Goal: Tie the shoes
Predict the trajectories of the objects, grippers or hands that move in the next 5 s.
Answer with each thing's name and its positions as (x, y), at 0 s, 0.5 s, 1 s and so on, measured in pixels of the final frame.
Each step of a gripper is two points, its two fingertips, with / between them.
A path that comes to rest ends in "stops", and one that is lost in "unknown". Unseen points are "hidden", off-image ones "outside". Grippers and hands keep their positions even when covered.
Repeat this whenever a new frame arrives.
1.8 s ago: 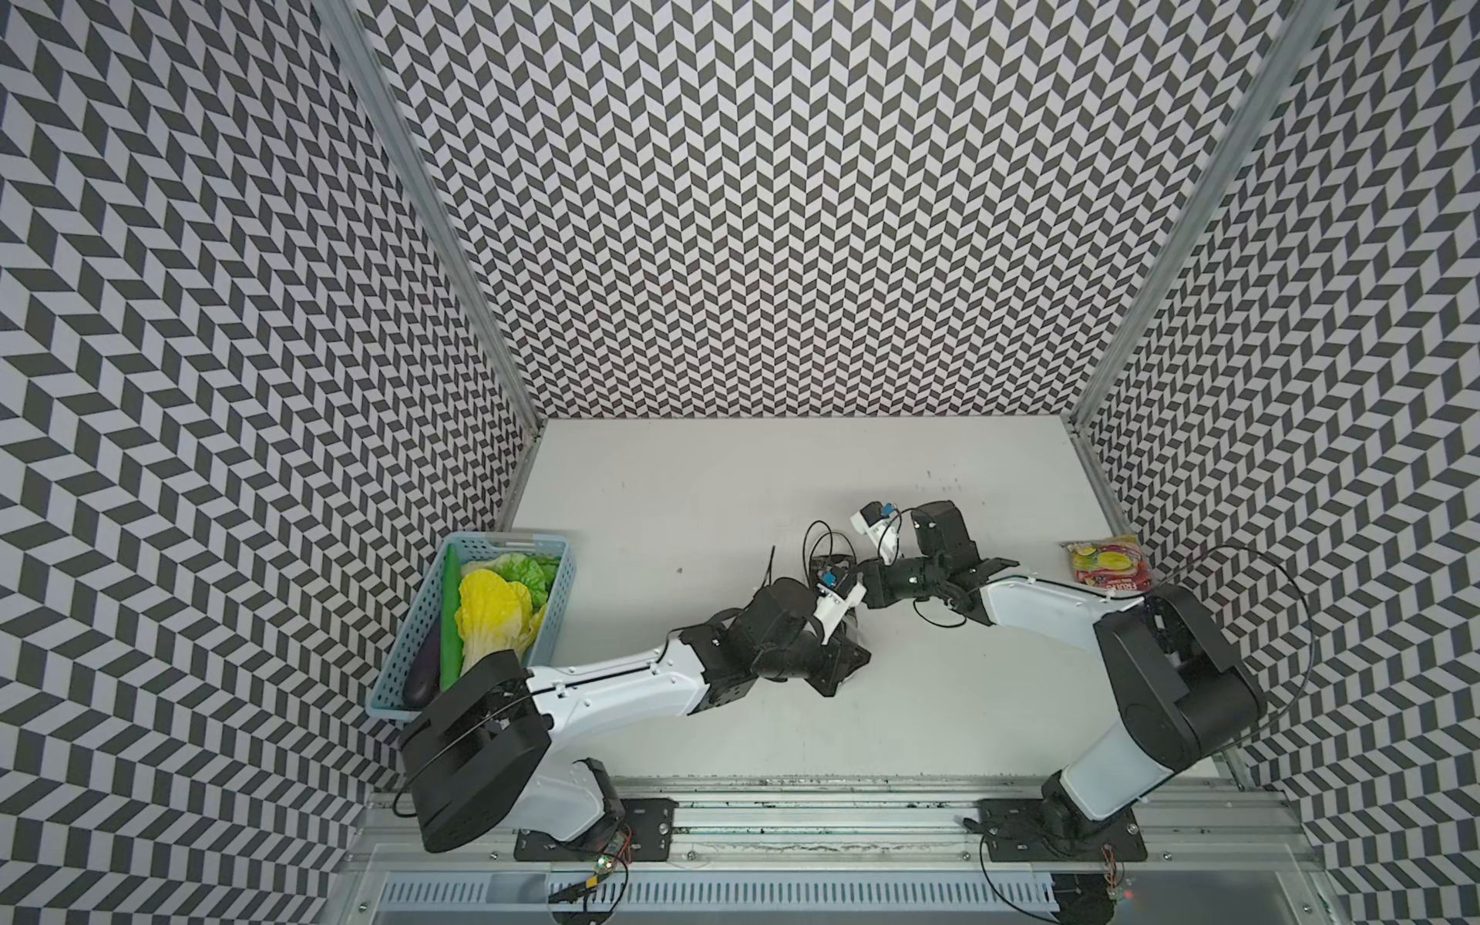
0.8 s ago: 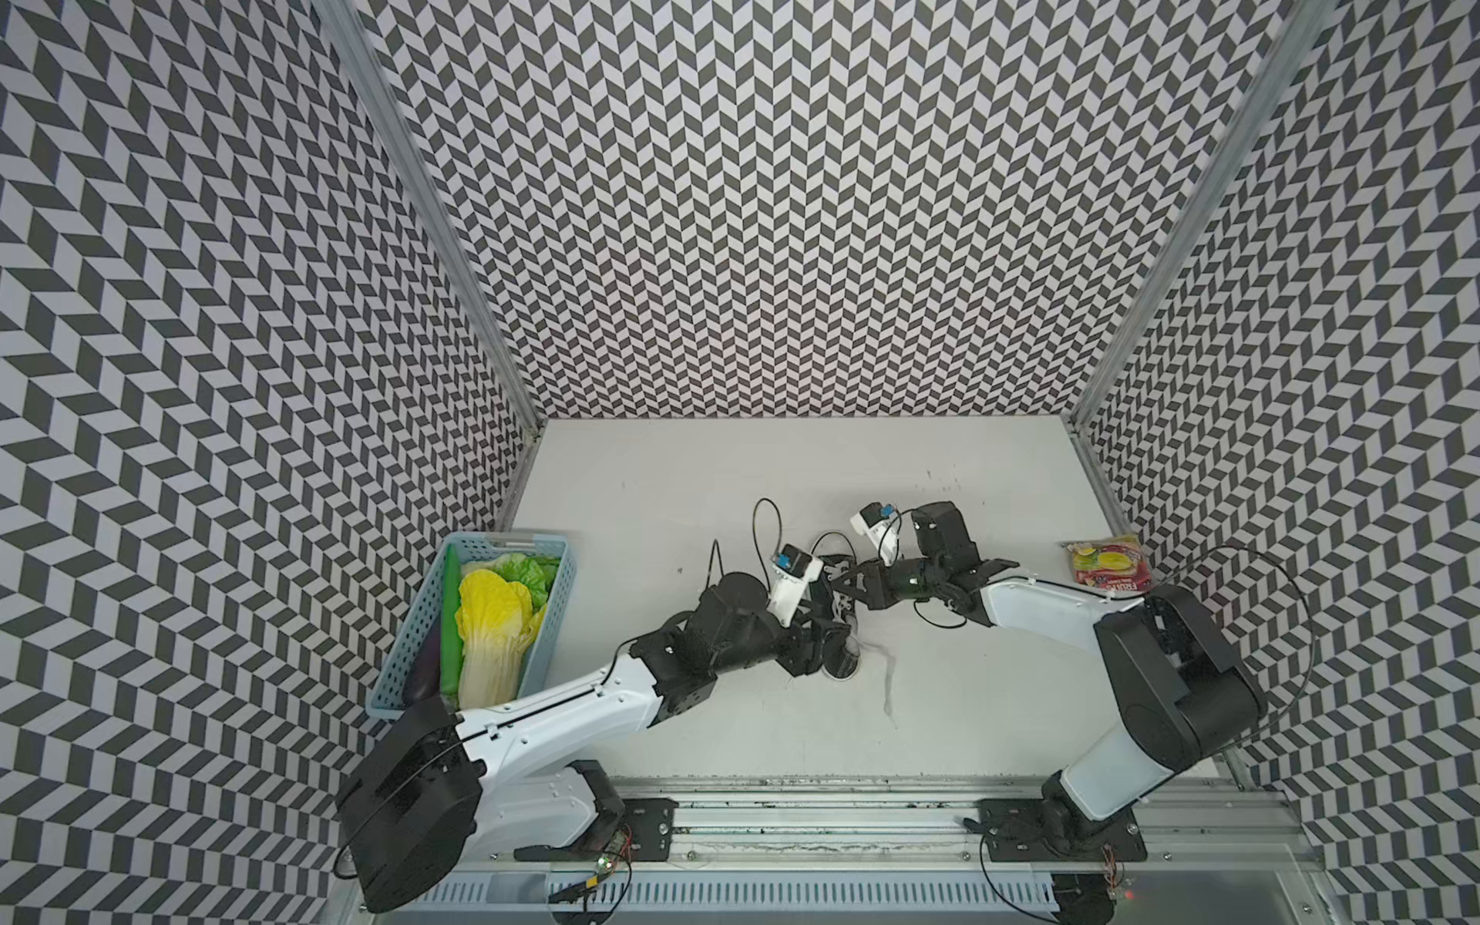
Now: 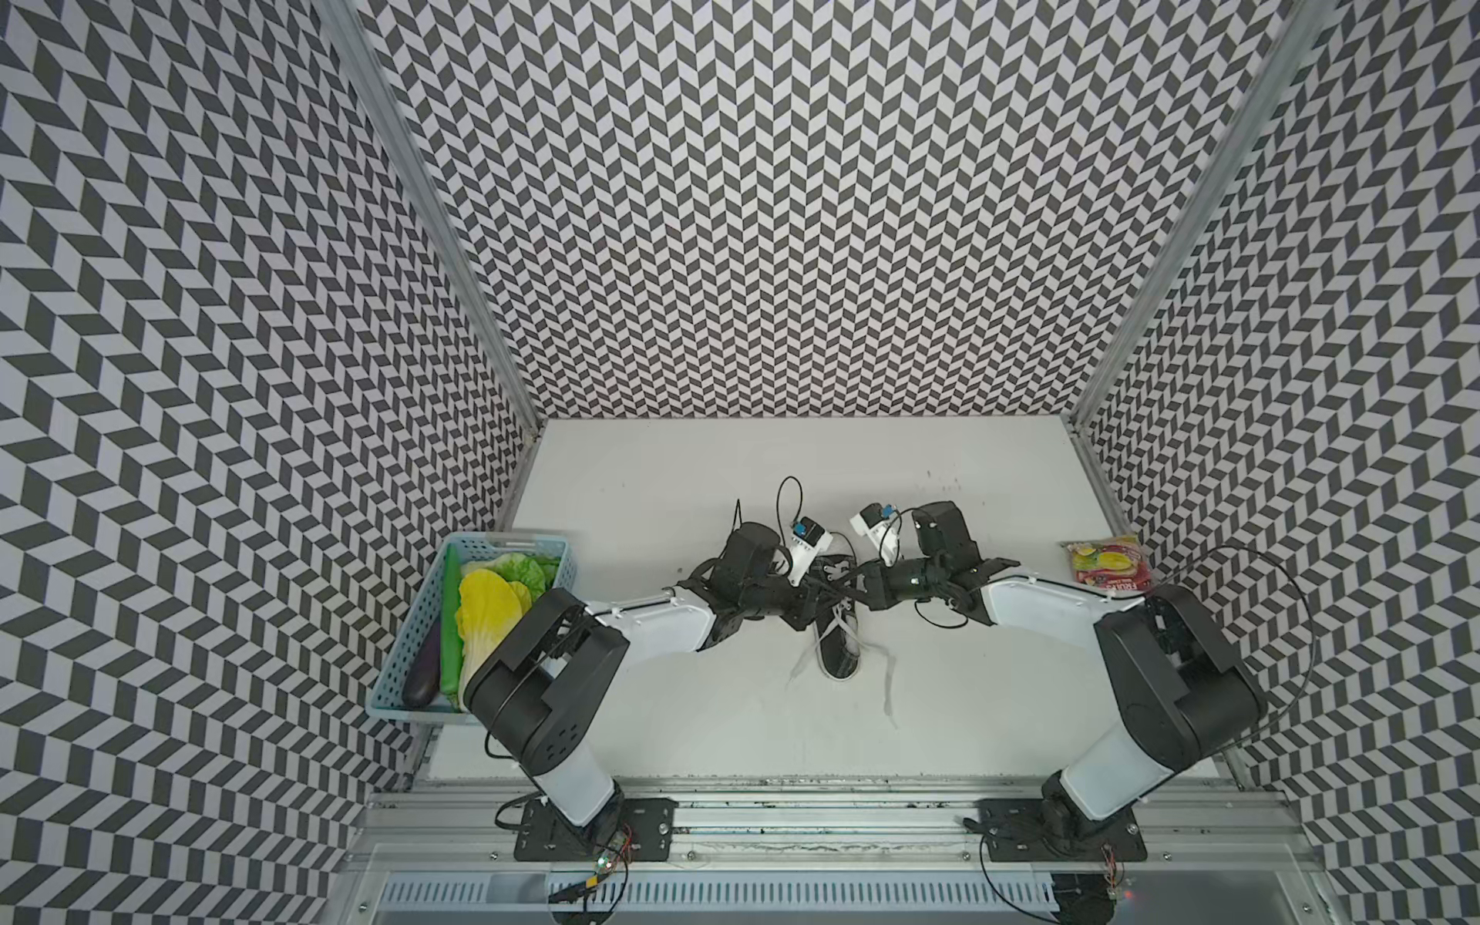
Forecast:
left gripper: (842, 590)/(832, 610) (845, 591)/(837, 608) (846, 592)/(841, 603) (846, 592)/(842, 599) (839, 592)/(837, 597) (837, 592)/(835, 597) (835, 594)/(832, 599) (842, 633)/(839, 643) (840, 636)/(838, 645) (835, 633)/(833, 642) (812, 605)/(811, 613)
right gripper: (842, 580)/(842, 587) (842, 580)/(842, 587) (842, 579)/(842, 589) (846, 576)/(846, 599) (858, 636)/(860, 643) (856, 636)/(858, 641) (858, 631)/(860, 638) (865, 620)/(865, 624) (856, 618)/(856, 623) stops

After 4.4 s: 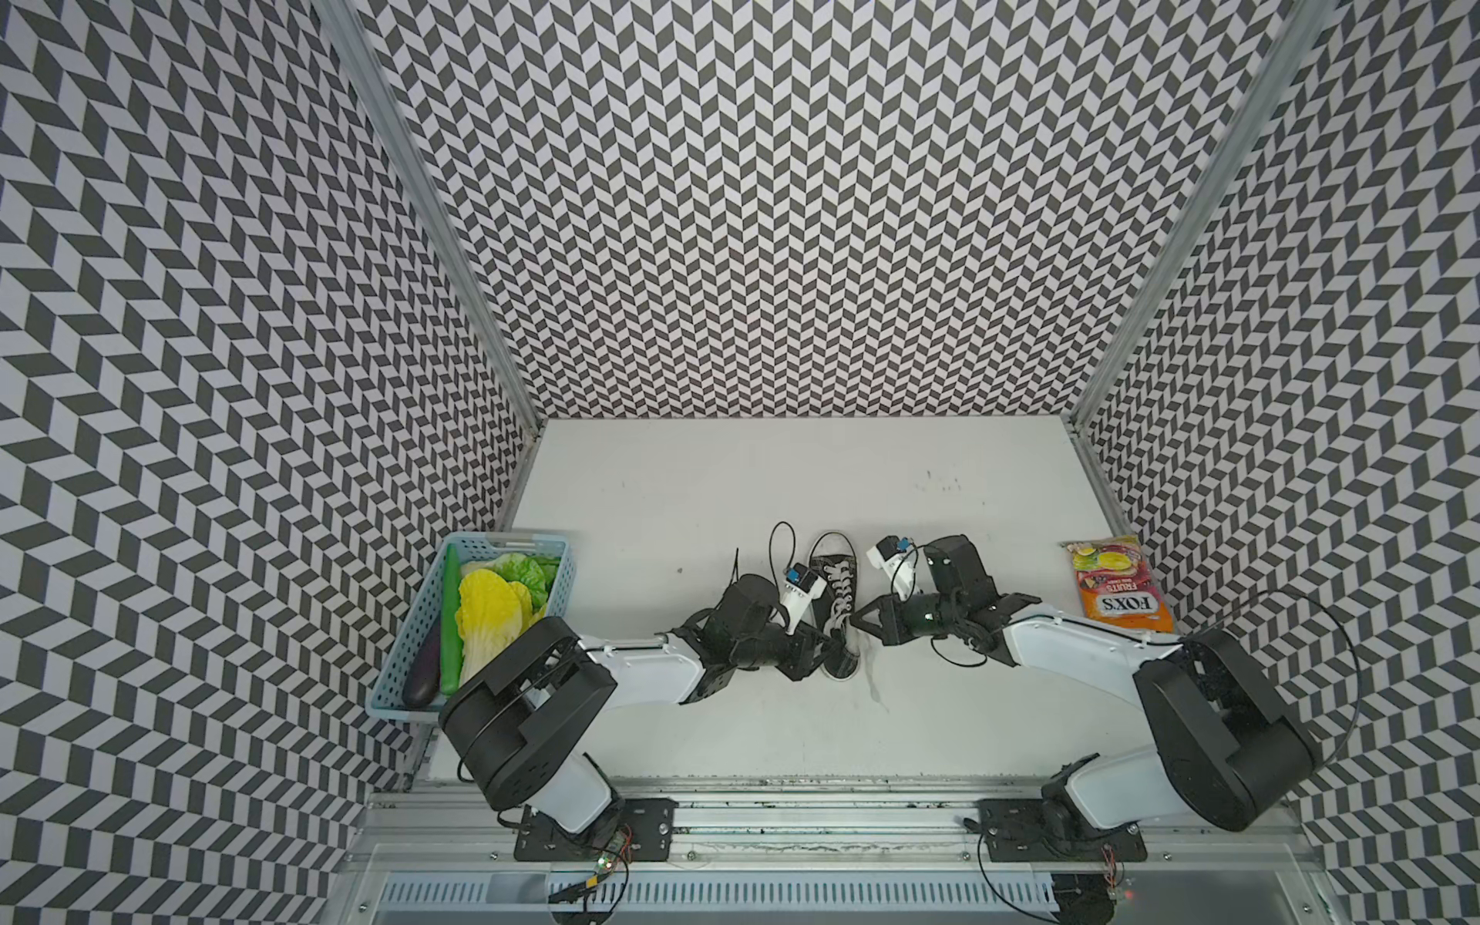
left gripper: (839, 638)/(837, 647) (816, 611)/(815, 619) (806, 599)/(806, 606) (815, 612)/(815, 617) (823, 618)/(823, 624) (828, 615)/(828, 622) (826, 616)/(826, 621) (831, 617)/(830, 623) (836, 614)/(835, 621) (830, 608)/(830, 615) (833, 584)/(832, 592)

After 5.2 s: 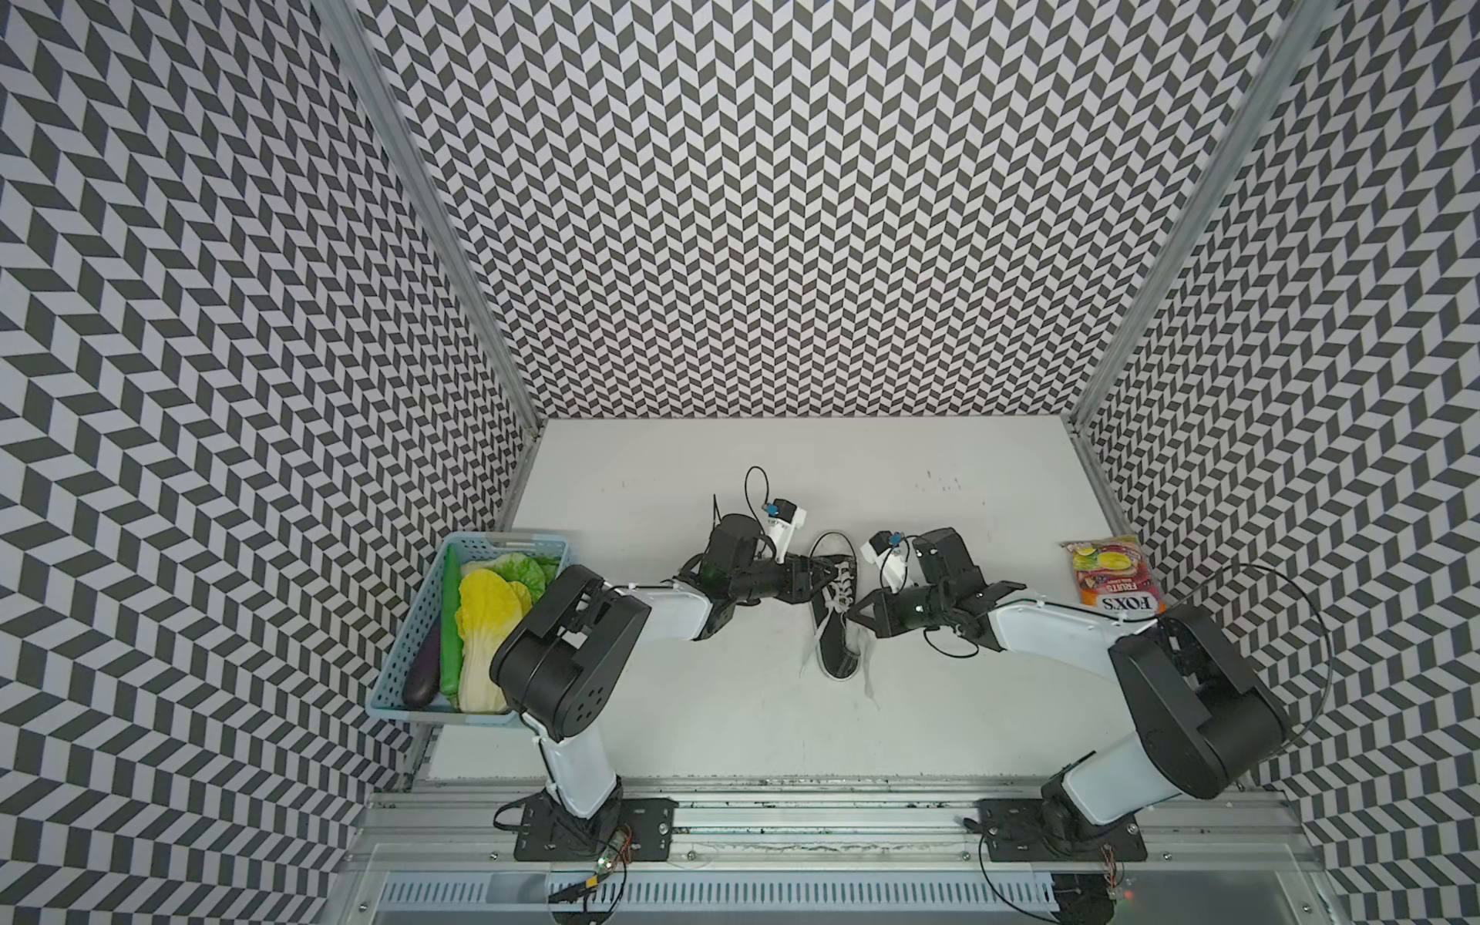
left gripper: (837, 569)/(835, 578) (832, 575)/(830, 583) (827, 580)/(825, 586) (827, 597)/(825, 604) (838, 626)/(836, 633) (839, 630)/(837, 637) (829, 610)/(823, 624) (841, 571)/(830, 601) (844, 586)/(829, 609) (842, 596)/(826, 616) (839, 602)/(826, 620)

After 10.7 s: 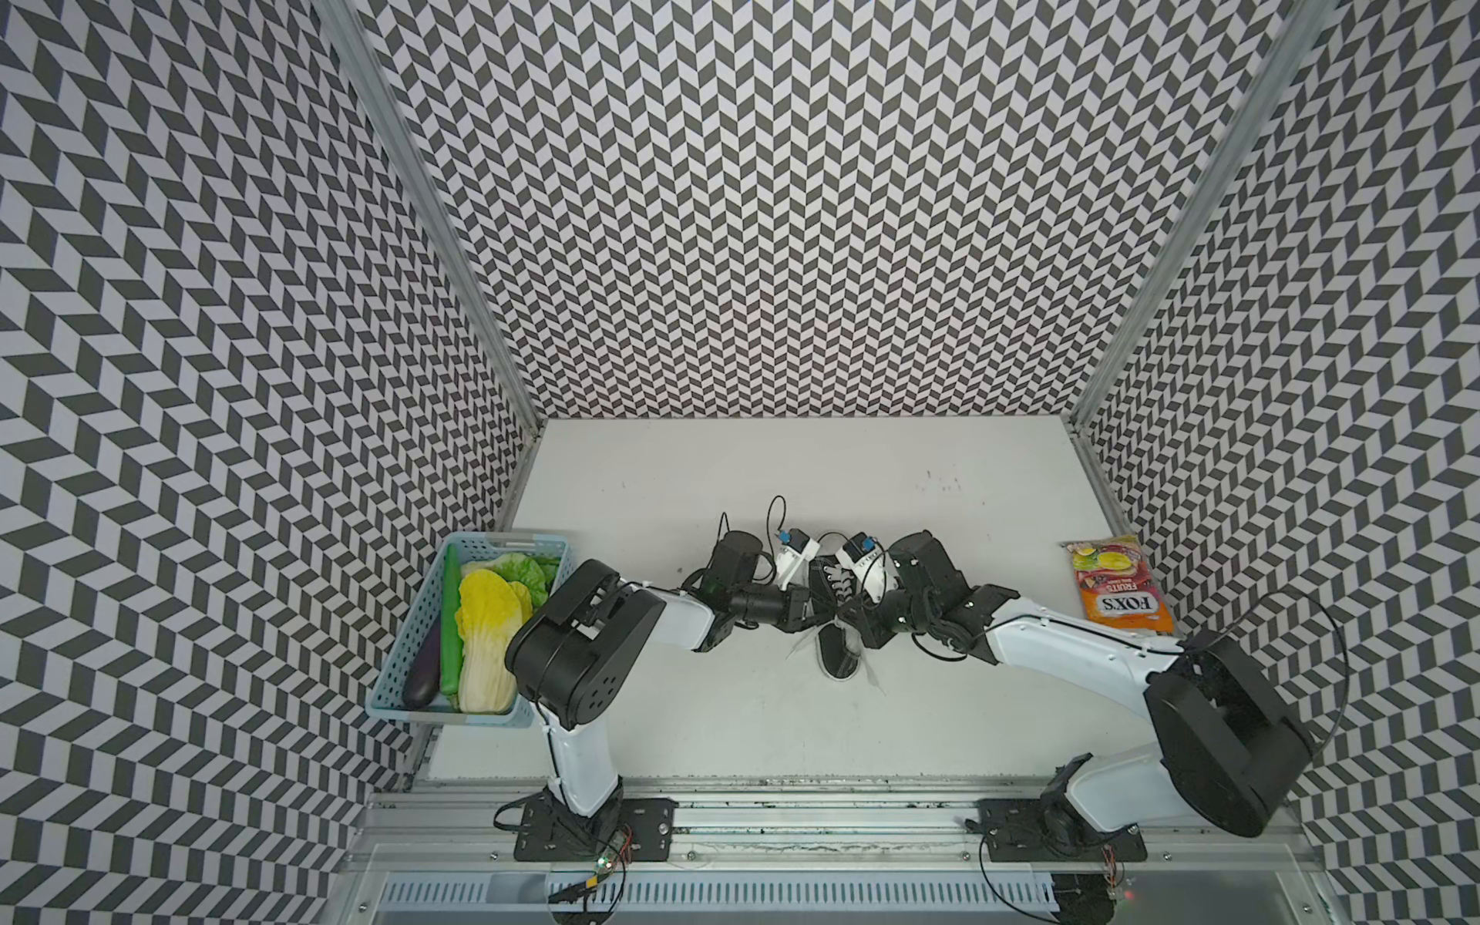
left gripper: (837, 610)/(835, 617) (825, 608)/(823, 615) (812, 606)/(811, 611) (799, 604)/(799, 608) (794, 602)/(794, 606) (801, 588)/(791, 609) (792, 567)/(775, 609) (659, 532)/(669, 580) (641, 542)/(652, 593) (656, 532)/(663, 585) (652, 530)/(661, 583)
right gripper: (839, 608)/(846, 622) (849, 606)/(854, 618) (859, 604)/(863, 613) (869, 601)/(871, 609) (871, 601)/(874, 608) (869, 588)/(882, 611) (875, 566)/(897, 611) (950, 530)/(951, 578) (974, 539)/(970, 588) (960, 538)/(962, 591) (962, 532)/(964, 585)

